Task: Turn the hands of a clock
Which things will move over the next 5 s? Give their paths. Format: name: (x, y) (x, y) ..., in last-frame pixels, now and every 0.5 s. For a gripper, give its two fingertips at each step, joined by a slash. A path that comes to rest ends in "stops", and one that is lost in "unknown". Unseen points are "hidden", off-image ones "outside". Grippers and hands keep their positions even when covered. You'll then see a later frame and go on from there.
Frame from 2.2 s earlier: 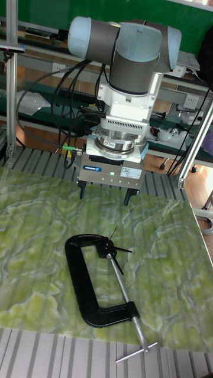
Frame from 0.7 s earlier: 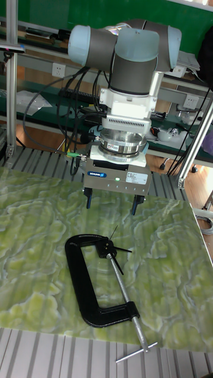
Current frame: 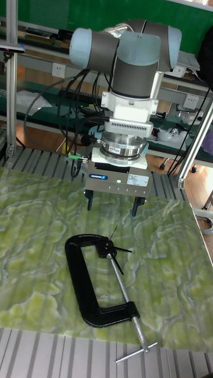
parallel robot gripper: (89, 210)/(134, 216) (88, 213)/(132, 219) (87, 214)/(132, 221) (87, 216)/(132, 223) (91, 214)/(136, 221) (97, 213)/(141, 221) (102, 214)/(147, 220) (101, 219)/(145, 225) (98, 225)/(143, 232) (94, 226)/(137, 233) (85, 222)/(127, 226)

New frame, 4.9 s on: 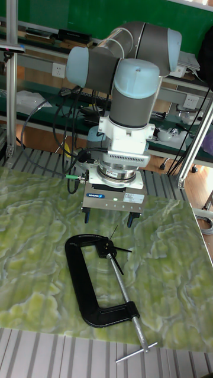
parallel robot gripper: (87, 223)/(129, 228) (90, 231)/(131, 235) (96, 242)/(136, 247) (107, 257)/(148, 263) (126, 272)/(168, 280) (126, 274)/(166, 282) (125, 270)/(164, 276) (124, 266)/(162, 270) (123, 267)/(161, 269) (123, 267)/(161, 269) (122, 268)/(159, 270)

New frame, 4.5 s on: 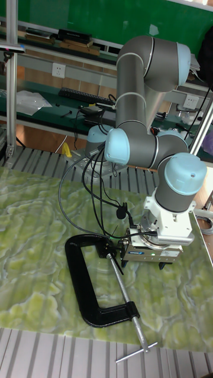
parallel robot gripper: (123, 267)/(161, 269) (122, 268)/(159, 270) (120, 268)/(158, 270) (120, 268)/(155, 270) (119, 268)/(150, 270) (119, 268)/(145, 270) (122, 268)/(143, 269) (126, 267)/(139, 269) (127, 267)/(137, 269) (125, 269)/(138, 270) (123, 270)/(139, 271)

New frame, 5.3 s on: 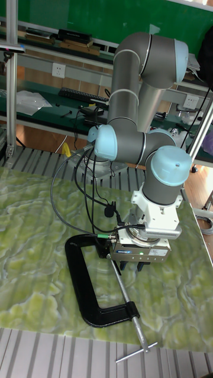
long black clock hand: (114, 260) (113, 260) (112, 260) (111, 260) (109, 260) (107, 260) (104, 260) (101, 259) (99, 257) (97, 256) (96, 255)
parallel robot gripper: (122, 270)/(139, 271) (120, 270)/(137, 271) (118, 270)/(135, 271) (117, 270)/(134, 270) (114, 269)/(131, 270) (110, 269)/(127, 269) (107, 268)/(124, 268) (104, 267)/(120, 267) (100, 266)/(117, 265) (97, 265)/(114, 265) (93, 265)/(110, 264)

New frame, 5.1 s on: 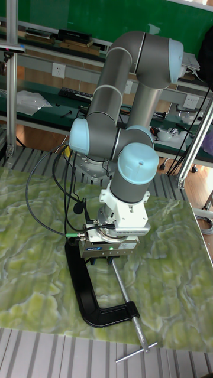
parallel robot gripper: (93, 265)/(110, 264) (90, 263)/(107, 262) (88, 261)/(105, 260) (87, 260)/(104, 259) (86, 258)/(103, 257) (85, 257)/(102, 256) (85, 256)/(101, 255) (83, 255)/(100, 254) (82, 254)/(99, 253) (82, 253)/(98, 252) (81, 253)/(98, 252)

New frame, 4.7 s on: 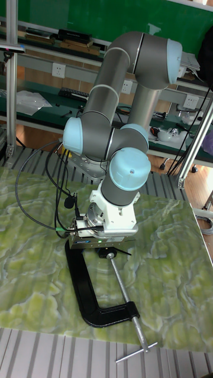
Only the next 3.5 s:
parallel robot gripper: (82, 253)/(98, 252) (81, 253)/(97, 251) (80, 252)/(97, 251) (85, 256)/(102, 254) (95, 261)/(111, 260) (105, 266)/(120, 265) (117, 270)/(128, 270) (127, 274)/(135, 274)

